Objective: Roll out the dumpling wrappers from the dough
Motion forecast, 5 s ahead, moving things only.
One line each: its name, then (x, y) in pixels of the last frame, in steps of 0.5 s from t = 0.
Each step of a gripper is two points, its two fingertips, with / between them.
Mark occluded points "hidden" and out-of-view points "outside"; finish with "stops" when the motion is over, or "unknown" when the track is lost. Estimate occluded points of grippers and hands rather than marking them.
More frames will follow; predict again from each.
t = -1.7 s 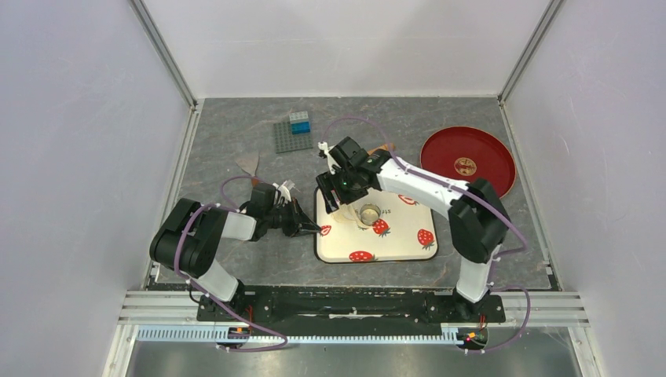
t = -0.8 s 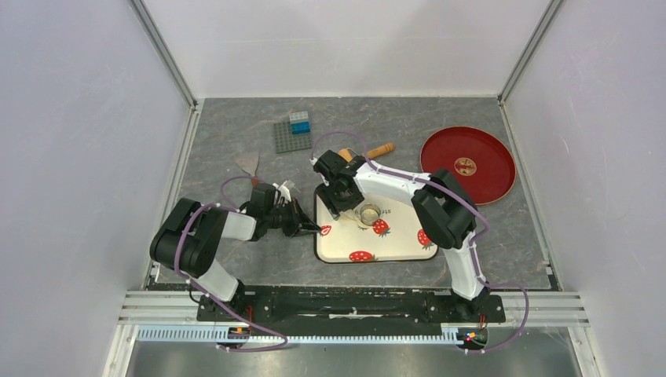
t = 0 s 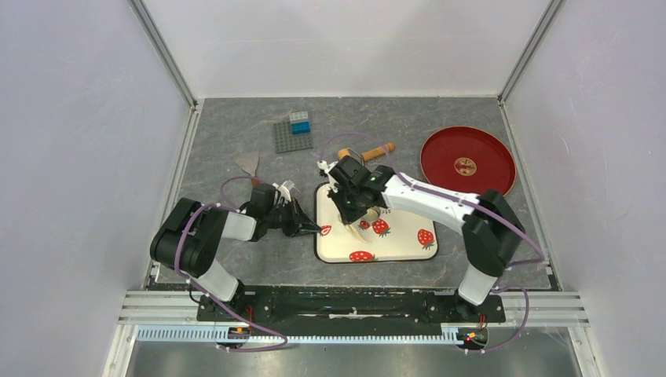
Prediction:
strip of scrap dough: (356, 229) (369, 204) (392, 189) (412, 193) (411, 200) stops
metal ring cutter: (369, 215) (369, 215) (369, 215) (369, 215) (369, 215) (369, 215) (369, 215) (369, 215) (369, 212) (371, 189) (390, 153)
robot's right gripper: (344, 221)/(345, 220) (353, 190)/(354, 190) (395, 164)/(396, 163) (409, 186)/(412, 186) (402, 191)/(425, 187) (391, 195)/(413, 191) (374, 212)/(388, 208) (377, 214)/(383, 212) (379, 209)/(379, 209) (381, 184)/(381, 184) (401, 151)/(401, 151)

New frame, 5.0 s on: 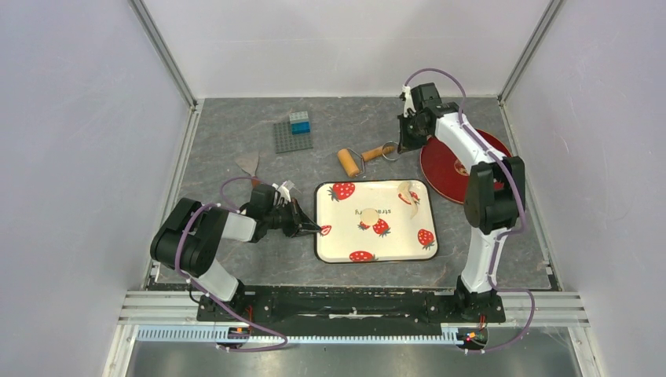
metal ring cutter: (390, 152) (393, 157) (395, 162) stops
metal spatula with wooden handle: (254, 176) (254, 176) (254, 176) (254, 176) (254, 176) (254, 176) (253, 175) (249, 168) (276, 170) (318, 194) (338, 209)
robot's left gripper: (319, 229)/(320, 229) (319, 229)/(320, 229) (314, 231)/(319, 228) (298, 222)/(309, 218) (276, 200)/(293, 193) (255, 192)/(271, 184) (260, 190)/(262, 189) (253, 185)/(257, 184) (275, 189)/(278, 189) (309, 220)/(311, 223) (316, 238)/(318, 242)
robot's right gripper: (400, 150)/(401, 150) (403, 162)/(413, 161) (408, 184)/(435, 183) (412, 225)/(439, 225) (413, 235)/(441, 235) (412, 237)/(439, 236) (411, 232)/(438, 231) (414, 230)/(441, 228) (414, 222)/(442, 220) (401, 217)/(423, 214) (383, 213)/(399, 209)

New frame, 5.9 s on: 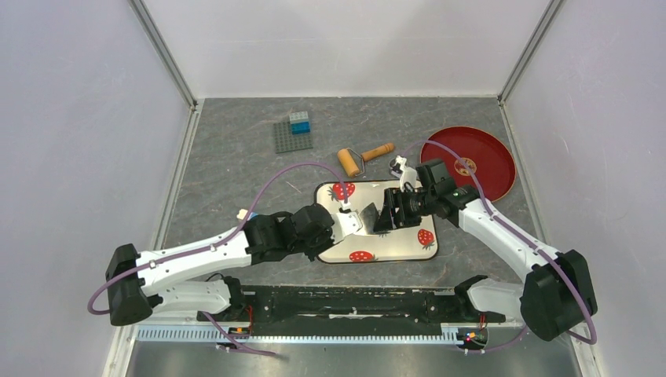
metal spatula with wooden handle: (354, 226) (360, 224) (347, 210) (323, 206) (330, 213) stops
robot's left gripper: (326, 238)/(328, 243) (334, 239)/(336, 244) (326, 224)/(330, 227) (304, 222)/(307, 225) (309, 226)/(312, 229) stops
robot's right gripper: (375, 228)/(388, 226) (386, 221)/(408, 218) (409, 233)/(435, 233) (424, 235)/(450, 238) (421, 241)/(447, 245) (422, 242)/(445, 246) (423, 244)/(443, 247) (426, 245)/(439, 247) stops

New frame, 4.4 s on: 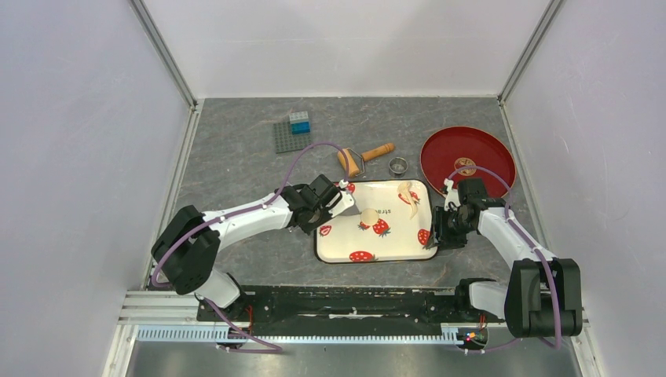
round dough wrapper: (369, 217) (369, 217) (369, 217) (369, 217) (369, 217) (370, 217) (371, 217) (372, 217) (383, 215) (382, 208) (377, 201)
metal spatula with wooden handle: (334, 213) (335, 215) (335, 215) (336, 217) (337, 218) (339, 220) (341, 221) (344, 223) (357, 221) (356, 216) (351, 210)
robot's left gripper: (309, 221)/(311, 224) (309, 222)/(312, 226) (311, 223)/(313, 227) (313, 226)/(315, 230) (314, 228)/(316, 232) (315, 228)/(318, 232) (318, 229)/(320, 233) (321, 231)/(323, 235) (334, 233)/(337, 236) (334, 229)/(337, 232) (331, 224)/(334, 228)
robot's right gripper: (426, 245)/(437, 247) (427, 245)/(437, 247) (427, 245)/(437, 247) (427, 245)/(437, 247) (427, 245)/(437, 247) (427, 245)/(437, 247) (427, 246)/(437, 247) (426, 246)/(437, 247) (421, 245)/(439, 247) (420, 227)/(445, 229) (421, 181)/(448, 183)

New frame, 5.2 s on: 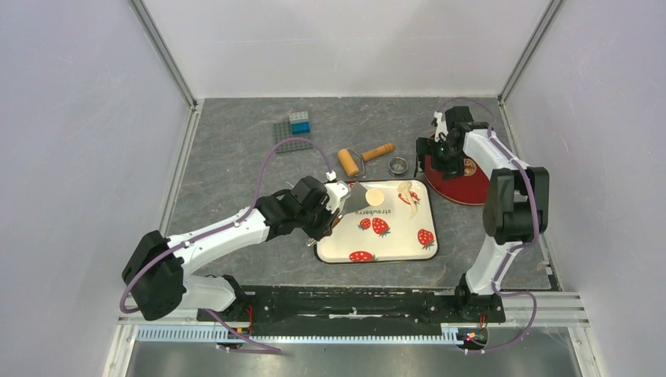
strip of scrap dough: (409, 199) (399, 201) (392, 201) stops
round dough wrapper: (375, 197) (372, 195) (372, 192) (384, 184) (405, 180) (418, 183) (432, 186) (440, 187) (438, 188) (459, 202) (472, 204)
metal spatula with wooden handle: (349, 207) (346, 207) (346, 205) (357, 197) (378, 193) (392, 195) (407, 196) (415, 197) (414, 197) (432, 207) (442, 208)
strawberry-print tray: (376, 221) (368, 225) (362, 228) stops
round red plate: (468, 167) (462, 179) (458, 189) stops
robot's left gripper: (327, 228)/(330, 231) (324, 228)/(328, 231) (324, 225)/(327, 228) (336, 214)/(339, 217) (370, 209)/(373, 212) (396, 213)/(398, 216) (397, 209)/(400, 212) (398, 208)/(401, 211) (396, 207)/(399, 210) (410, 209)/(412, 213) (426, 213)/(429, 217)
robot's right gripper: (416, 176)/(442, 178) (407, 198)/(431, 199) (399, 212)/(423, 210) (416, 180)/(445, 178) (436, 179)/(445, 179) (437, 188)/(437, 188) stops

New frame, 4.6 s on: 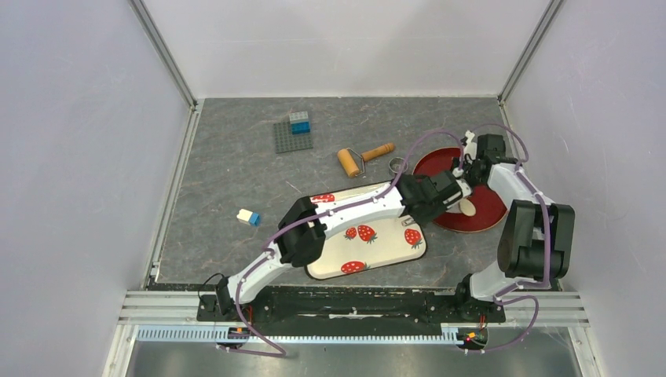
round dough wrapper: (467, 207) (471, 202) (466, 195) (462, 193) (460, 193) stops
metal spatula with wooden handle: (439, 210) (441, 205) (437, 196) (434, 192) (433, 192) (428, 189) (408, 185) (350, 186) (296, 183) (283, 200) (283, 209)
robot's left gripper: (421, 214)/(424, 218) (424, 210)/(427, 213) (420, 204)/(423, 208) (418, 200)/(421, 203) (419, 200)/(422, 203) (414, 196)/(416, 200) (388, 192)/(391, 196) (332, 200)/(336, 202) (287, 201)/(292, 201) (279, 213)/(283, 213) (264, 216)/(291, 213)
robot's right gripper: (439, 193)/(439, 193) (441, 190)/(441, 190) (441, 189)/(441, 189) (442, 189)/(442, 189) (453, 191)/(453, 191) (451, 193)/(451, 193) (434, 190)/(446, 195) (428, 190)/(452, 198) (431, 200)/(455, 207) (433, 202)/(458, 208) (435, 202)/(461, 209)

